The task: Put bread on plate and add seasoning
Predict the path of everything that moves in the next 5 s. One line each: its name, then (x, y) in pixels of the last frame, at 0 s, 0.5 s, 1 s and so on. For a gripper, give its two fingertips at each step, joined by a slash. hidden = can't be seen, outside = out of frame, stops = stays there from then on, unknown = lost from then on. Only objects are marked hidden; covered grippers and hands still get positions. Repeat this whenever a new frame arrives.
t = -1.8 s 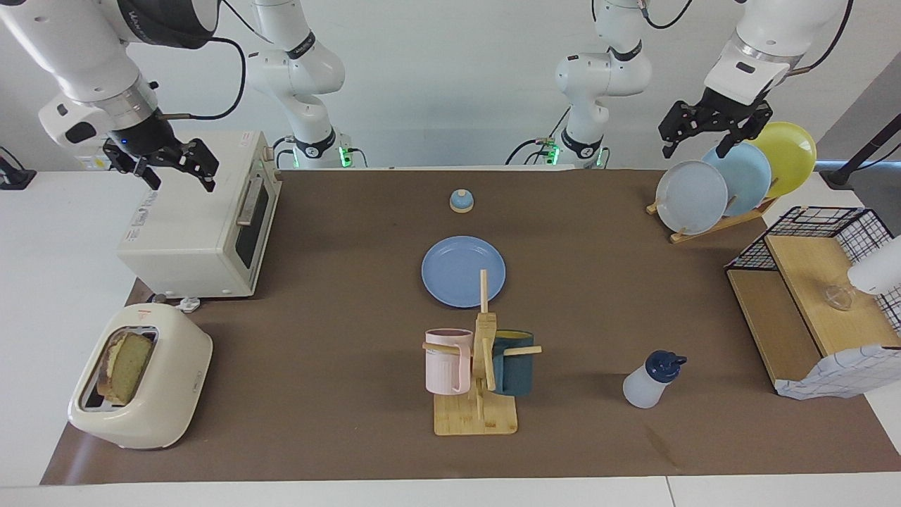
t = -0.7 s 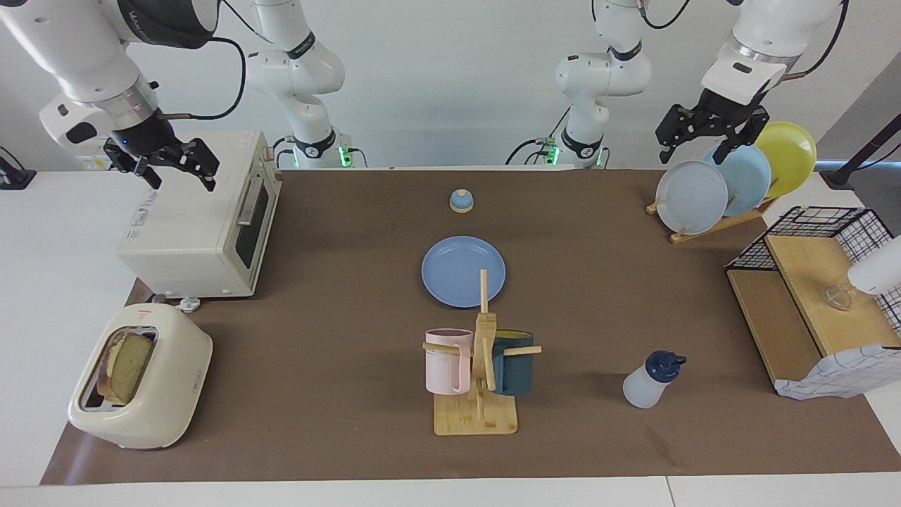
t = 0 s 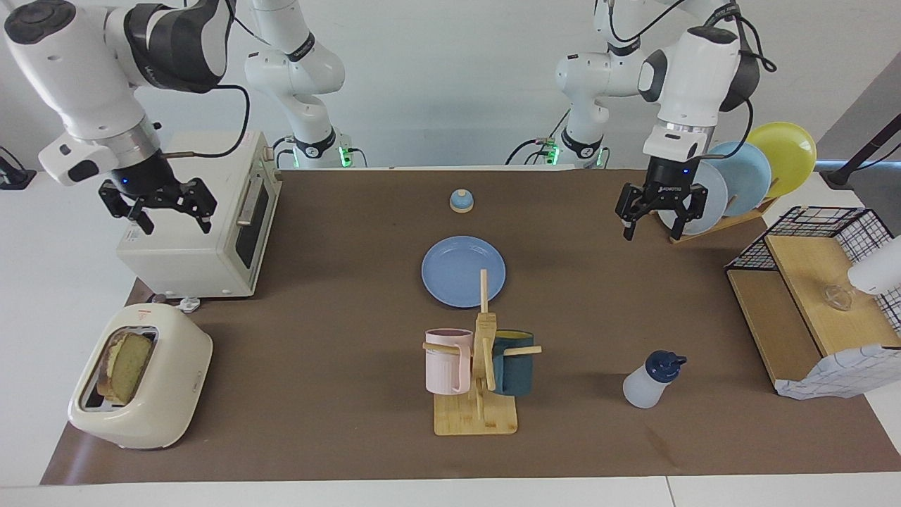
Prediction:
slice of bread: (124, 369) (124, 369) (124, 369) (124, 369) (124, 369) (123, 369) (136, 361) (223, 312) (310, 264) (394, 240) (467, 246)
robot's left gripper: (631, 240)/(675, 239) (621, 280)/(663, 280) (614, 311)/(654, 311) (623, 325)/(664, 325) (626, 346)/(666, 345) (629, 358)/(671, 357) (630, 368)/(673, 366) (632, 375)/(675, 372) (635, 382)/(677, 379) (639, 385)/(680, 380) (640, 387)/(682, 383)
robot's right gripper: (152, 232)/(205, 232) (93, 302)/(152, 299) (88, 331)/(149, 326) (97, 353)/(156, 346) (87, 355)/(140, 345) (108, 356)/(135, 350) (110, 348)/(117, 346) (149, 276)/(155, 274) (275, 235)/(279, 233) (392, 228)/(395, 227) (462, 232)/(465, 231)

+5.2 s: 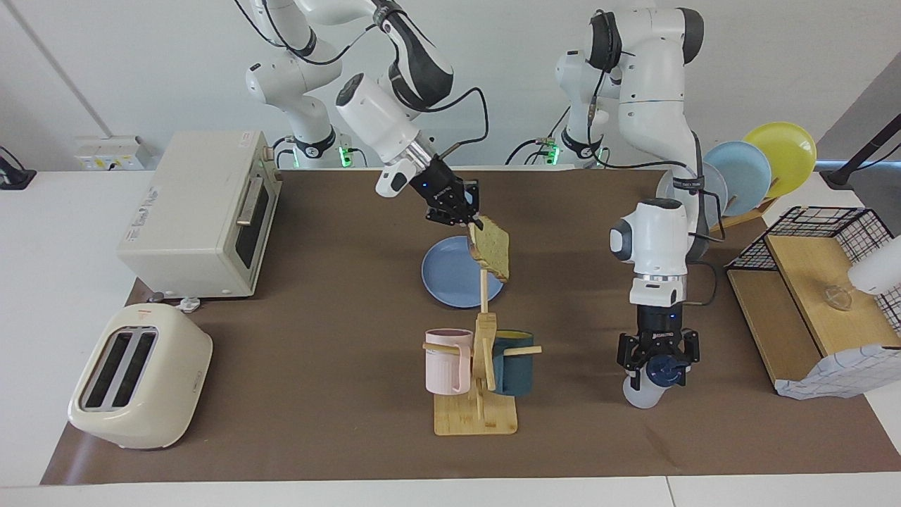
slice of bread: (490, 248) (491, 256) (489, 255) (487, 255) (483, 256) (477, 260) (466, 268) stops
seasoning bottle with blue cap: (652, 382) (656, 383) (666, 383) (673, 372) (681, 292) (667, 250) (636, 205) (615, 172) (603, 154) (589, 149) (575, 143)
robot's left gripper: (640, 388)/(681, 383) (650, 393)/(674, 390) (662, 393)/(681, 391) (673, 359)/(695, 357) (671, 303)/(694, 303) (647, 249)/(670, 255) (624, 205)/(644, 214) (616, 171)/(632, 184) (588, 154)/(601, 167) (580, 148)/(590, 162) (563, 141)/(569, 155)
robot's right gripper: (478, 233)/(481, 232) (484, 243)/(487, 242) (479, 243)/(482, 241) (475, 242)/(478, 241) (468, 246)/(481, 239) (448, 253)/(479, 236) (429, 265)/(460, 248) (406, 278)/(437, 257) (379, 268)/(409, 246) (397, 195)/(431, 173) (479, 153)/(506, 134)

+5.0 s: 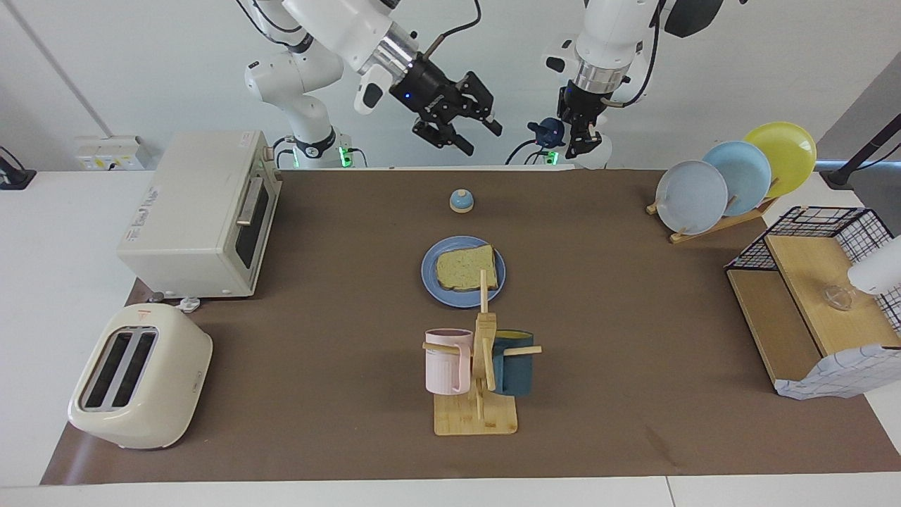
robot's left gripper: (565, 142)/(572, 156) (553, 139)/(559, 153) (552, 140)/(558, 154) (551, 140)/(557, 154) (550, 139)/(557, 153) stops
robot's right gripper: (470, 155)/(498, 136) (505, 143)/(531, 125) (509, 140)/(532, 124) (510, 136)/(532, 121) (516, 132)/(537, 117) (516, 133)/(535, 120) (520, 130)/(538, 117) (522, 130)/(536, 119) (524, 129)/(530, 125) stops

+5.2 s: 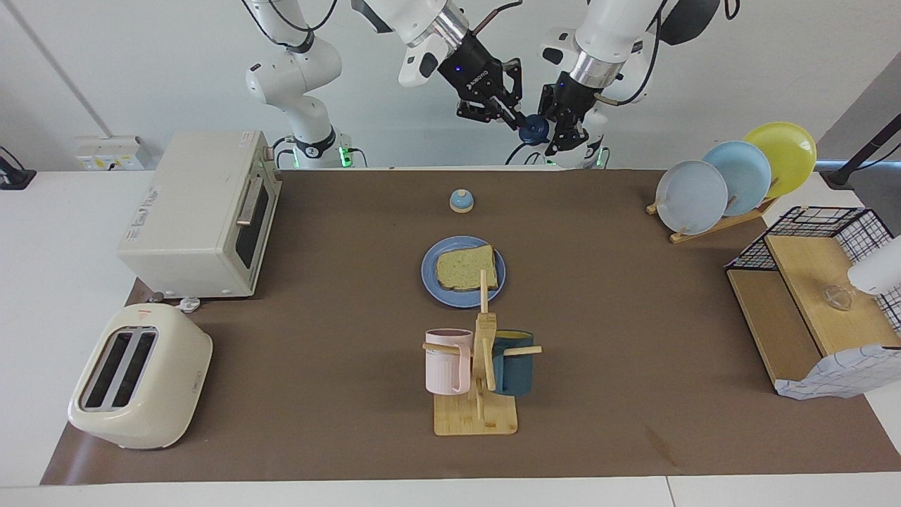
robot's right gripper: (519, 129)/(525, 125) (519, 129)/(525, 125) (519, 129)/(525, 125) (517, 131)/(523, 127) (516, 132)/(522, 128) (505, 137)/(510, 133) (503, 137)/(508, 134) (458, 160)/(496, 138) (325, 200)/(372, 187) (233, 201)/(281, 198) (194, 207)/(246, 210)

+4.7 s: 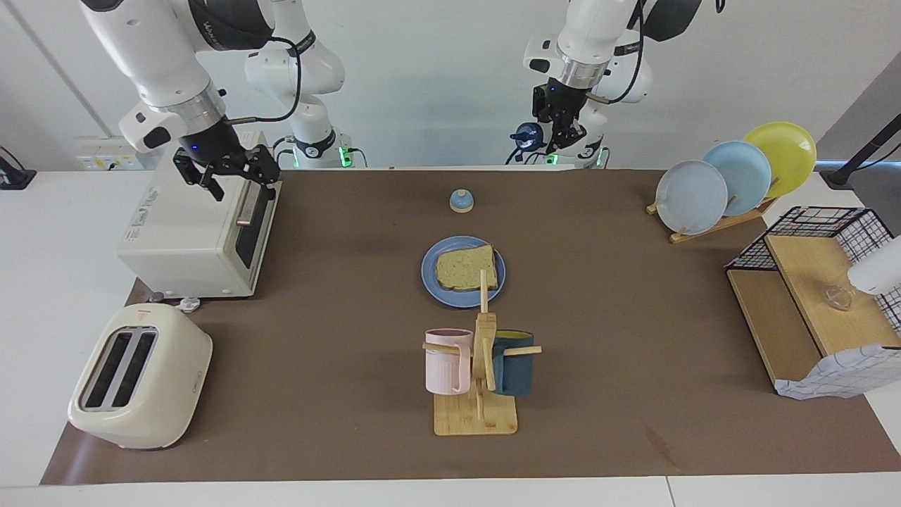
seasoning bottle with blue cap: (556, 141) (559, 142) (539, 156) (534, 174) (529, 192) (521, 220) (522, 223) (523, 226) (525, 227) (536, 233) (543, 237)
robot's left gripper: (545, 140)/(554, 151) (545, 147)/(555, 157) (536, 164)/(546, 174) (526, 181)/(535, 190) (522, 203)/(529, 212) (519, 224)/(524, 233) (517, 229)/(521, 237) (523, 231)/(527, 239) (522, 231)/(524, 238) (541, 241)/(543, 248) (546, 244)/(548, 251)
robot's right gripper: (215, 199)/(264, 199) (184, 207)/(236, 210) (184, 197)/(235, 198) (184, 198)/(235, 198) (176, 202)/(228, 203) (181, 204)/(232, 206) (187, 206)/(237, 207) (183, 202)/(234, 203) stops

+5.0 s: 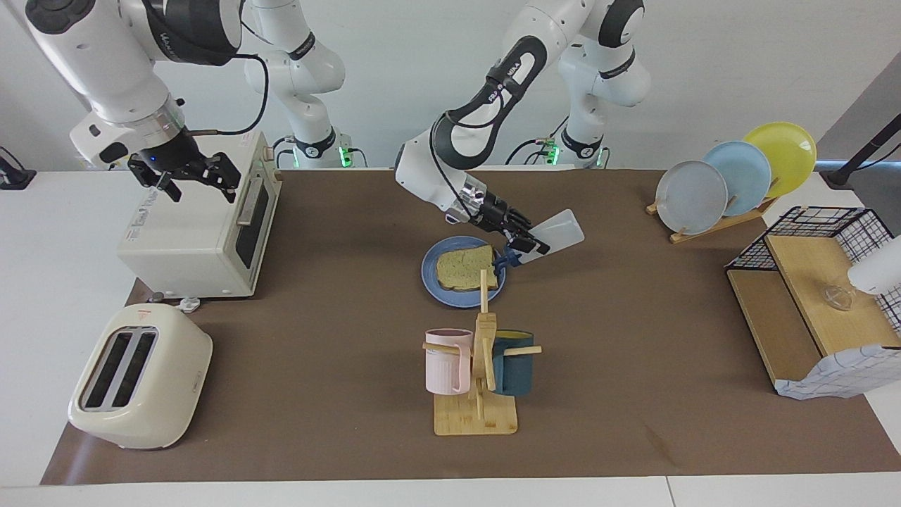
seasoning bottle with blue cap: (545, 238) (520, 227) (523, 229) (549, 243) (539, 243) (511, 226) (521, 229) (543, 239) (557, 249) (581, 238) (608, 218)
robot's left gripper: (546, 244)/(549, 251) (518, 232)/(519, 239) (515, 230)/(516, 237) (558, 254)/(561, 261) (543, 249)/(546, 257) (509, 229)/(509, 236) (517, 232)/(518, 239) (555, 252)/(559, 260) (555, 257)/(561, 264) (583, 243)/(592, 248) (603, 224)/(615, 229)

